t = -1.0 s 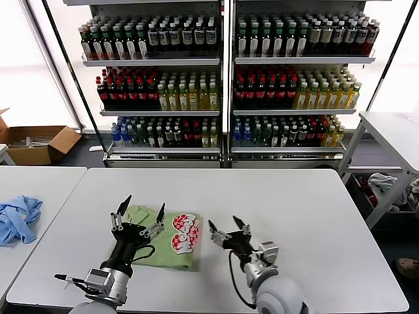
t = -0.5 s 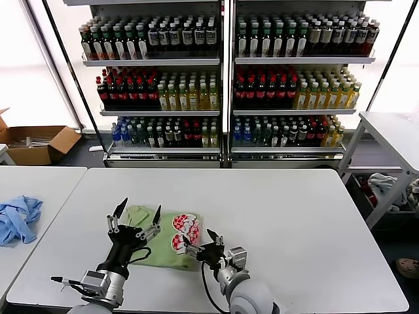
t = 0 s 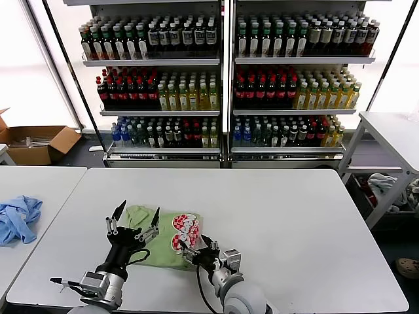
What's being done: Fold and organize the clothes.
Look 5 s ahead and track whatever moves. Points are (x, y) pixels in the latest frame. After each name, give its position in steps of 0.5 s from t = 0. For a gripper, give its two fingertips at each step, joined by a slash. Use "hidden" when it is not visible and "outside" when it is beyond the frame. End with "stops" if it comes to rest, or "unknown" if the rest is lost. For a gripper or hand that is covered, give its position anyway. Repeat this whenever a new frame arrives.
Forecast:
folded green polo shirt: (158, 238) (158, 238) (161, 237) (165, 236) (201, 234) (223, 236) stops
robot's left gripper: (126, 202)/(158, 209) (126, 204)/(157, 210) (126, 205)/(158, 211) (125, 206)/(157, 212) (126, 206)/(157, 212) (129, 207)/(160, 213) (137, 217)/(168, 224) (123, 226)/(155, 231) (113, 237)/(145, 240) (111, 241)/(143, 244) (111, 241)/(142, 244)
robot's right gripper: (202, 238)/(179, 243) (194, 240)/(184, 241) (195, 236)/(191, 237) (199, 236)/(198, 236) (234, 228)/(232, 228) (268, 224)/(260, 225) (322, 217)/(294, 219) (370, 252)/(334, 251) (381, 266)/(344, 265) (378, 272)/(342, 271) (377, 274)/(340, 272)

